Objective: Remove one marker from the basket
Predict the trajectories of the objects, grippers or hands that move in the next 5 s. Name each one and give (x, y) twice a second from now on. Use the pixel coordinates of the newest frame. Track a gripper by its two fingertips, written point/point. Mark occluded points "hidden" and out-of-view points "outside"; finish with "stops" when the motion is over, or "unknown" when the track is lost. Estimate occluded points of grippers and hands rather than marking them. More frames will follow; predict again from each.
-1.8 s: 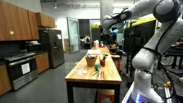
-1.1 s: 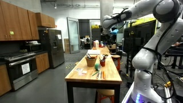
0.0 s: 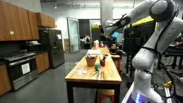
gripper: (112, 46)/(111, 50) (110, 45)/(109, 49) (107, 43)/(105, 47) (102, 42)/(101, 45) (97, 41)/(96, 45) (93, 42)/(92, 45) (92, 43)/(90, 46) (92, 43)/(90, 46) (91, 45)/(89, 48) (90, 47)/(88, 50) (89, 49)/(87, 52)

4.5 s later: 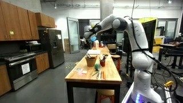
gripper: (90, 47)/(88, 50) (89, 49)/(87, 52) (88, 51)/(87, 54) (88, 51)/(87, 53) (87, 51)/(86, 53) (88, 51)/(86, 54) (89, 52)/(87, 54) (88, 52)/(86, 55) stops

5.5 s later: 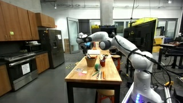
green and white marker: (90, 57) (90, 57) (90, 57) (89, 57) (89, 58) (89, 58) (89, 57) (88, 54) (88, 50) (87, 47) (89, 46)
gripper: (87, 53)/(86, 55) (87, 52)/(86, 55) (87, 52)/(86, 55) (88, 53)/(87, 55) (88, 54)/(87, 55) (88, 54)/(88, 55) (88, 53)/(88, 54) (86, 51)/(86, 52) (85, 48)/(85, 48) (85, 45)/(85, 45) (87, 43)/(87, 43)

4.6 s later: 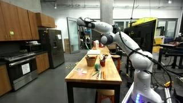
green and white marker: (87, 46) (90, 46) (92, 45) (94, 45) (98, 45) (100, 45) (98, 47) (96, 48) (93, 50) (90, 53) (87, 55)
gripper: (85, 44)/(85, 44) (87, 42)/(87, 42) (90, 43)/(90, 43) (91, 44)/(91, 44) (94, 44)/(94, 44) (97, 44)/(97, 44) (95, 45)/(95, 45) (93, 46)/(93, 46) (90, 48)/(90, 48) (87, 50)/(87, 50) (84, 52)/(84, 52)

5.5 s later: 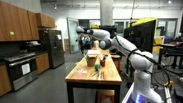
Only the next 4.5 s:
green and white marker: (85, 57) (86, 59) (86, 60) (87, 61) (87, 62) (87, 62) (87, 66) (86, 68) stops
gripper: (83, 54)/(83, 53) (83, 55)/(83, 55) (84, 57)/(84, 57) (85, 58)/(85, 58) (85, 59)/(85, 59) (85, 59)/(85, 59) (85, 59)/(85, 59) (84, 57)/(84, 57) (82, 54)/(82, 54) (82, 52)/(80, 52)

